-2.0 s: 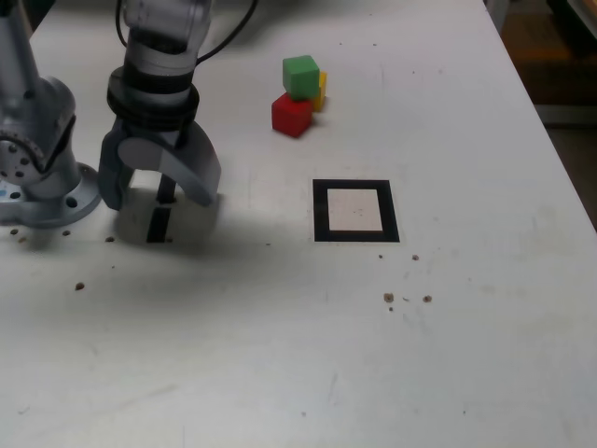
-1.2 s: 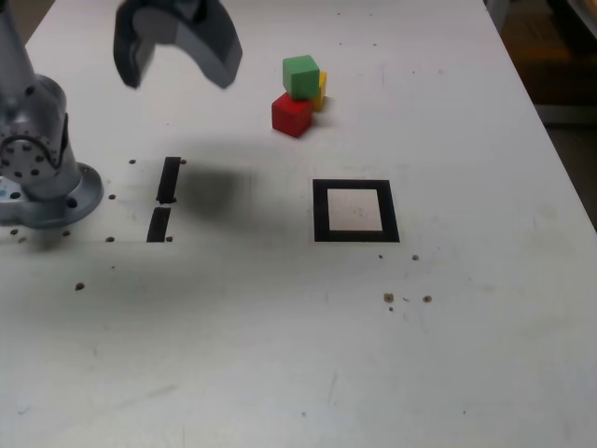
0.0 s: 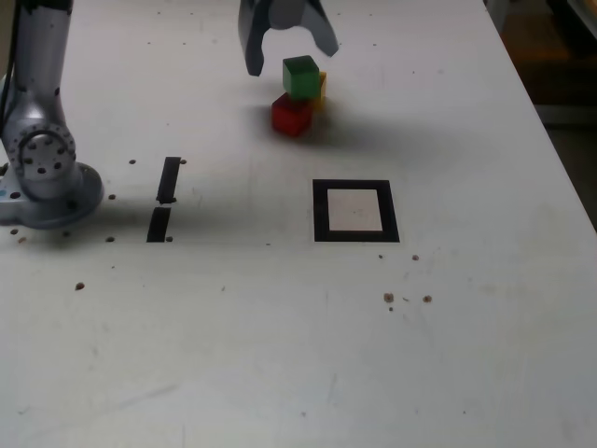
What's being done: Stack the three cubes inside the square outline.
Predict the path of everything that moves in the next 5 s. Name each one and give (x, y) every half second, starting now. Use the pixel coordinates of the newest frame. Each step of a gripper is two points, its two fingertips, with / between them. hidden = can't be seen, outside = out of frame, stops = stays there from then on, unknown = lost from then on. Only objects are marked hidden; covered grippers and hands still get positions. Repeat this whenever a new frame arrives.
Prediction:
green cube: (300, 77) (297, 77) (269, 48) (259, 60) (255, 82) (253, 91) (252, 89) (250, 83) (247, 81) stops
red cube: (291, 114) (291, 114) (291, 114) (291, 114) (291, 114) (291, 114) (291, 114) (291, 114) (289, 114) (293, 119) (315, 146)
gripper: (318, 74)/(256, 66) (310, 84)/(279, 82) (277, 47)/(262, 47) (249, 75)/(235, 73) (290, 101)/(233, 92) (312, 54)/(242, 44) (314, 112)/(252, 89) (321, 131)/(266, 109) (295, 126)/(271, 117) (280, 122)/(273, 119) (303, 125)/(294, 123)

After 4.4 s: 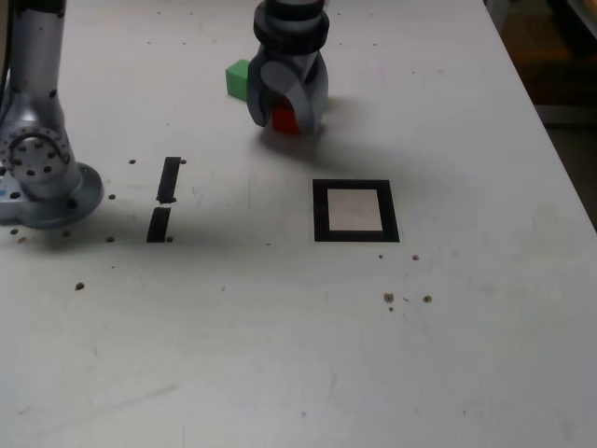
red cube: (288, 114) (311, 141) (333, 168) (346, 186) (353, 199) stops
yellow cube: (311, 91) (311, 91) (311, 91) (311, 91) (311, 91) (311, 91) (311, 91) (311, 91) (311, 91) (306, 91) (312, 63)
gripper: (283, 125)/(274, 121) (289, 111)/(281, 109) (333, 176)/(324, 176) (341, 199)/(332, 199) (381, 213)/(336, 212) (398, 171)/(315, 169) (366, 72)/(294, 66) (331, 92)/(275, 79) (307, 97)/(289, 92) (303, 97)/(291, 94) (299, 90)/(286, 86)

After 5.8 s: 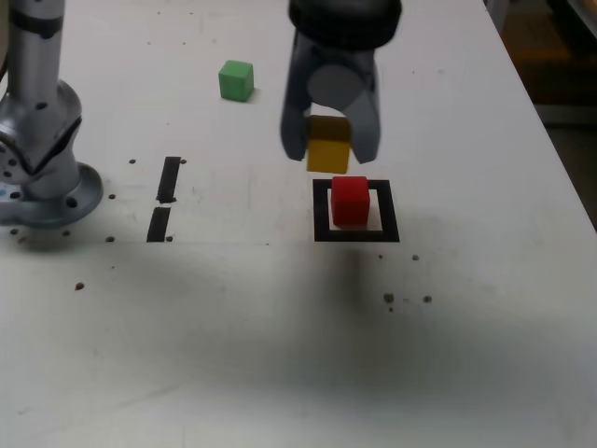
green cube: (236, 81) (236, 81) (236, 81) (236, 81) (236, 81) (236, 81) (236, 81) (236, 81) (234, 82) (250, 80) (298, 73)
yellow cube: (328, 145) (345, 163) (352, 170) stops
gripper: (332, 149)/(313, 146) (342, 167)/(325, 164) (349, 172)/(332, 170) (362, 176)/(335, 174) (399, 185)/(331, 177) (380, 126)/(294, 117) (291, 39)/(214, 27) (263, 71)/(201, 51) (244, 89)/(209, 78) (229, 79)/(217, 75) (267, 31)/(252, 28)

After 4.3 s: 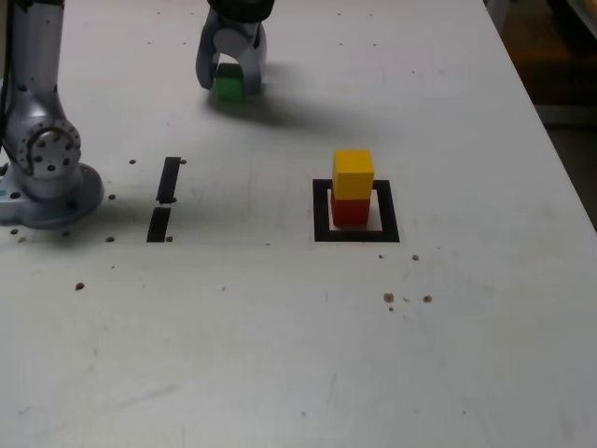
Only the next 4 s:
green cube: (230, 82) (279, 76) (327, 69) (348, 123) (351, 131) (356, 140) (362, 148) stops
gripper: (230, 88)/(215, 83) (244, 41)/(230, 38) (326, 72)/(308, 70) (340, 127)/(323, 126) (341, 132)/(325, 131) (366, 143)/(330, 140) (402, 150)/(325, 141) (370, 102)/(280, 89) (314, 100)/(222, 109)

